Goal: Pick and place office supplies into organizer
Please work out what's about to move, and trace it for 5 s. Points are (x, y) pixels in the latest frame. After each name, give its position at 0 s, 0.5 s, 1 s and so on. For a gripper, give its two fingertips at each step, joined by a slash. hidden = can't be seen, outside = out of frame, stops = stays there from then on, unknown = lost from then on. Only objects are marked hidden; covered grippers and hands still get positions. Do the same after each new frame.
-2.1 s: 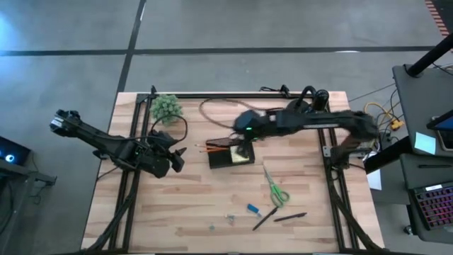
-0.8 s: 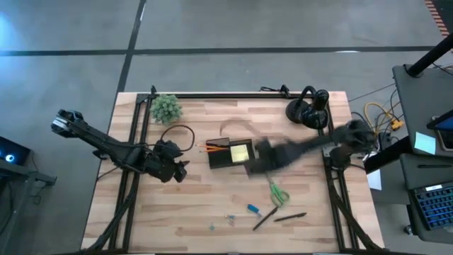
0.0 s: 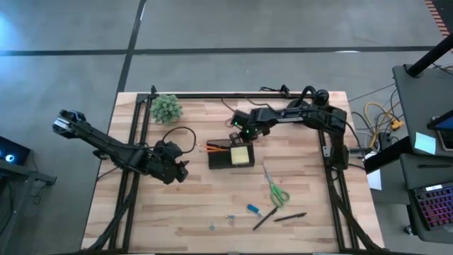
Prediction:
green-handled scissors: (276, 190) (276, 190) (276, 190) (276, 190) (276, 190) (273, 187) (262, 176) (232, 155) (212, 152) (210, 163) (215, 159)
robot's right gripper: (244, 142)/(244, 142) (263, 150)/(263, 150) (281, 197)/(288, 193) (279, 202)/(286, 198) (276, 201)/(280, 198) (277, 197)/(279, 196) (260, 190)/(262, 190) (234, 154)/(234, 155) (204, 155)/(203, 157) (208, 165)/(208, 167) (216, 160)/(215, 162)

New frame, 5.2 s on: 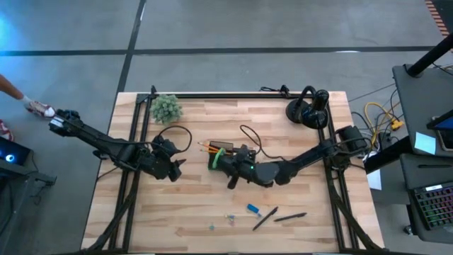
green-handled scissors: (217, 157) (220, 151) (219, 144) stops
robot's left gripper: (181, 151)/(185, 159) (181, 152)/(185, 160) (182, 153)/(186, 160) (182, 153)/(186, 160) (182, 153)/(187, 160) (188, 157)/(192, 166) (190, 162)/(193, 170) stops
robot's right gripper: (216, 157)/(216, 159) (218, 148)/(217, 152) (217, 136)/(215, 142) (220, 139)/(219, 145) (230, 124)/(229, 130) (256, 187)/(261, 186) (263, 229)/(266, 222) (262, 225)/(264, 217) (256, 217)/(258, 211) (255, 215)/(256, 209) (254, 212)/(255, 208)

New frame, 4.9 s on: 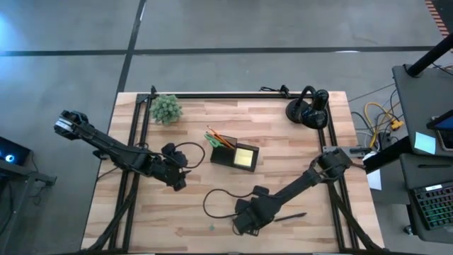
robot's left gripper: (188, 161)/(190, 170) (188, 162)/(190, 171) (188, 162)/(191, 171) (188, 162)/(190, 171) (188, 162)/(190, 171) (188, 162)/(191, 171) (188, 162)/(191, 171) (181, 159)/(185, 167) (175, 153)/(179, 161) stops
robot's right gripper: (253, 213)/(254, 208) (252, 209)/(253, 208) (252, 212)/(255, 205) (252, 214)/(255, 207) (254, 211)/(254, 210) (244, 187)/(244, 187) (223, 159)/(223, 159) (221, 158)/(221, 158) (222, 156)/(223, 156) (223, 161)/(224, 156) (233, 171)/(235, 163)

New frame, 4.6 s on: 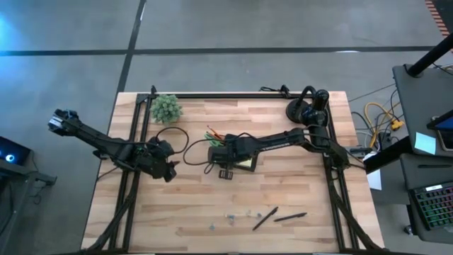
robot's left gripper: (175, 154)/(179, 161) (175, 155)/(179, 163) (176, 158)/(179, 166) (178, 161)/(182, 169) (177, 160)/(181, 168) (180, 161)/(184, 168) (181, 163)/(185, 170) stops
robot's right gripper: (223, 161)/(224, 155) (237, 177)/(238, 170) (251, 207)/(253, 201) (263, 220)/(264, 213) (267, 220)/(263, 213) (262, 220)/(259, 215) (263, 218)/(258, 211) (261, 218)/(258, 213) (261, 218)/(258, 215) (261, 218)/(259, 216) (242, 194)/(242, 191)

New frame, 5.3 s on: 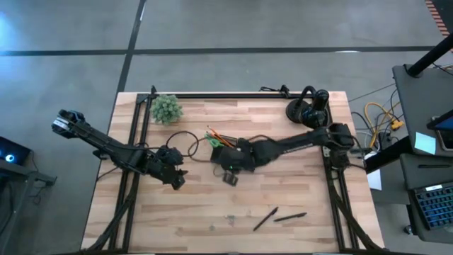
robot's right gripper: (227, 165)/(228, 163) (225, 162)/(226, 159) (226, 157)/(227, 155) (226, 160)/(229, 155) (237, 176)/(239, 167) (249, 206)/(257, 202) (245, 218)/(253, 219) (246, 216)/(253, 217) stops

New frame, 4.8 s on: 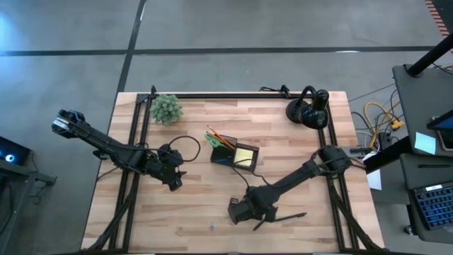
robot's left gripper: (183, 163)/(186, 172) (183, 163)/(186, 172) (183, 163)/(186, 172) (183, 163)/(186, 172) (183, 164)/(186, 172) (179, 163)/(183, 170) (179, 161)/(183, 169) (179, 162)/(184, 169) (180, 162)/(184, 169) (180, 163)/(184, 170) (179, 173)/(181, 182)
robot's right gripper: (245, 215)/(251, 216) (248, 213)/(252, 214) (249, 211)/(252, 211) (240, 205)/(242, 205) (224, 173)/(226, 172) (229, 161)/(231, 160) (228, 157)/(230, 156) (224, 156)/(231, 154) (229, 176)/(236, 171) (237, 226)/(243, 219) (235, 234)/(240, 226)

